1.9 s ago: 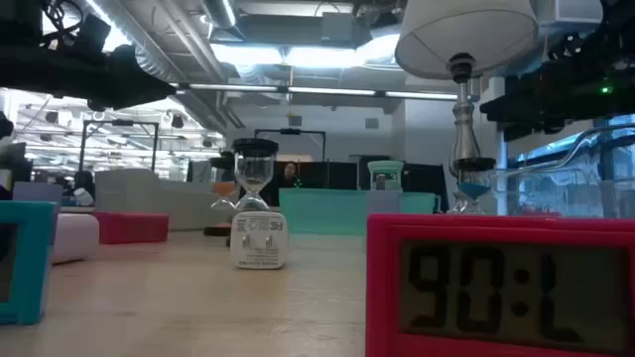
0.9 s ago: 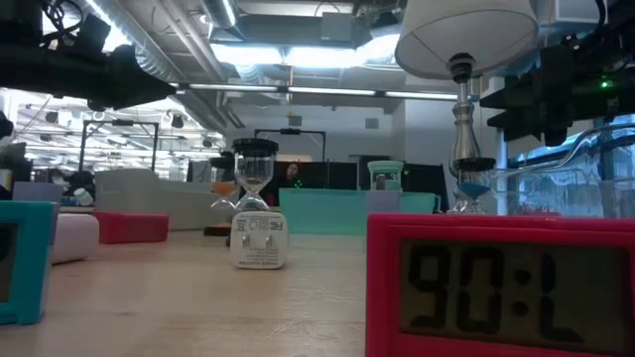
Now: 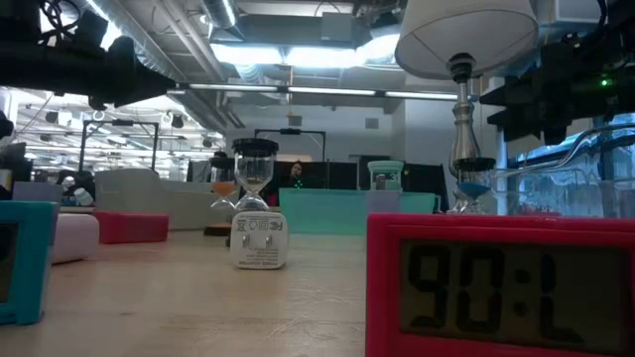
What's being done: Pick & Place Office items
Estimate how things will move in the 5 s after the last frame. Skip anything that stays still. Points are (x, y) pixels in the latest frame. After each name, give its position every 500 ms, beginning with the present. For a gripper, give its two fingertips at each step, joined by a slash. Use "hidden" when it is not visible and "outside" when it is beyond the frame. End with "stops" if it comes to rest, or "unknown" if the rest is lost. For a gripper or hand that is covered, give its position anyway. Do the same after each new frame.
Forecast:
black hourglass with blue sand: (474, 200) (474, 200) (474, 200) (474, 200) (474, 200) (474, 200) (464, 188) (453, 176) (482, 143) (524, 126) (556, 172)
robot's left gripper: (167, 89)/(176, 83) (164, 74)/(173, 65) (140, 88)/(154, 80) (139, 90)/(154, 81) (139, 90)/(154, 81) (140, 90)/(154, 83) (140, 91)/(154, 83) (140, 91)/(154, 83) (140, 92)/(154, 85) (139, 96)/(154, 90) (138, 96)/(154, 90)
robot's right gripper: (478, 99)/(486, 119) (479, 75)/(486, 101) (464, 67)/(467, 93) (456, 99)/(441, 115) (461, 139)/(441, 146) (470, 175)/(447, 176) (471, 192)/(457, 188) (458, 179)/(450, 176) (441, 105)/(445, 110) (513, 116)/(524, 118) (545, 169)/(560, 167)

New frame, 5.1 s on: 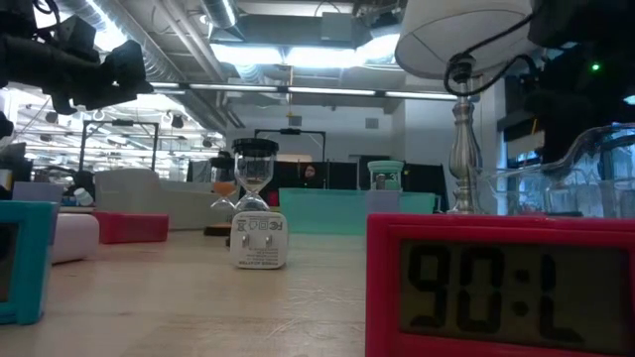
black hourglass with blue sand: (562, 179) (558, 195) (557, 199) stops
mint green hourglass: (385, 197) (385, 197) (385, 197) (385, 197) (385, 197) (385, 197) (385, 197) (385, 197) (385, 195) (400, 174) (465, 129)
robot's right gripper: (544, 174)/(560, 172) (542, 182)/(560, 180) (544, 193)/(563, 190) (538, 193)/(563, 190) (505, 128)/(529, 131) (403, 85)/(411, 92) (375, 128)/(382, 136) (368, 164)/(373, 173) (368, 176)/(373, 182) (370, 142)/(376, 150) (444, 96)/(452, 106)

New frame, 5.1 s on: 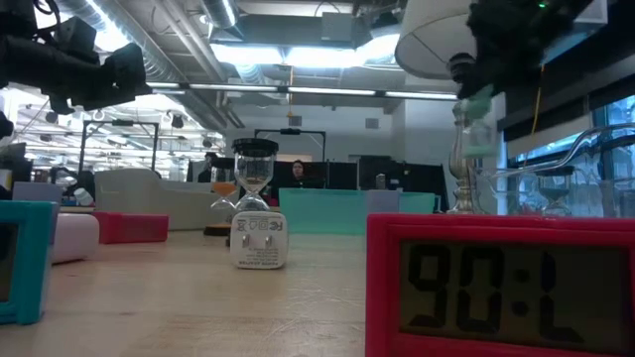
mint green hourglass: (478, 120) (513, 168) (512, 194) (511, 200) stops
robot's left gripper: (137, 97)/(152, 91) (137, 99)/(152, 93) (137, 99)/(152, 93) (137, 99)/(152, 93) (137, 99)/(152, 93) (137, 98)/(152, 93) (143, 98)/(158, 91) (145, 96)/(159, 89) (147, 97)/(160, 90) (147, 100)/(161, 93) (147, 112)/(161, 105)
robot's right gripper: (460, 100)/(469, 109) (490, 147)/(503, 151) (491, 174)/(505, 176) (488, 174)/(504, 178) (478, 159)/(499, 163) (515, 65)/(515, 103) outside outside outside outside outside

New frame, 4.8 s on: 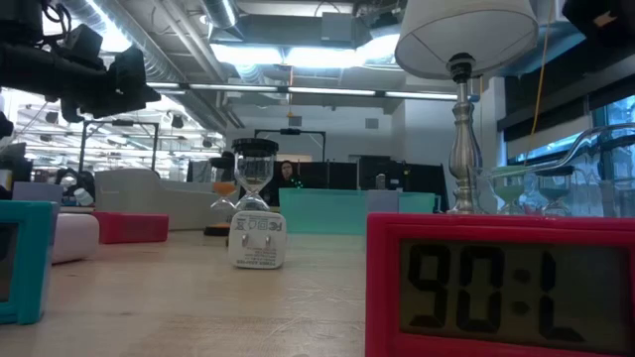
robot's left gripper: (147, 106)/(161, 99) (149, 113)/(163, 106) (150, 113)/(164, 106) (150, 113)/(164, 106) (150, 113)/(164, 106) (150, 112)/(164, 105) (150, 112)/(164, 106) (150, 113)/(164, 106) (150, 113)/(164, 106) (154, 119)/(166, 112) (164, 116)/(174, 107)
robot's right gripper: outside outside outside outside outside outside outside (557, 37)/(530, 85) outside outside outside

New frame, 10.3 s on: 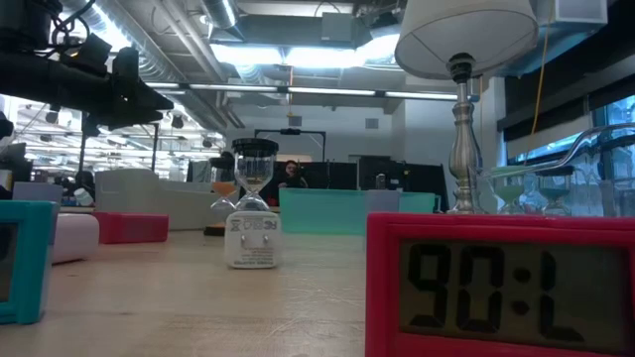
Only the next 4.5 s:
black hourglass with beige sand: hidden hidden hidden (494, 55) (418, 108) (408, 129) (398, 149) (391, 165) (388, 177) (385, 187)
robot's right gripper: outside outside outside (436, 11)/(458, 25) (379, 61)/(411, 74) (364, 96)/(397, 102) (354, 109)/(390, 115) (351, 116)/(387, 121) (348, 122)/(386, 127) (344, 136)/(383, 139)

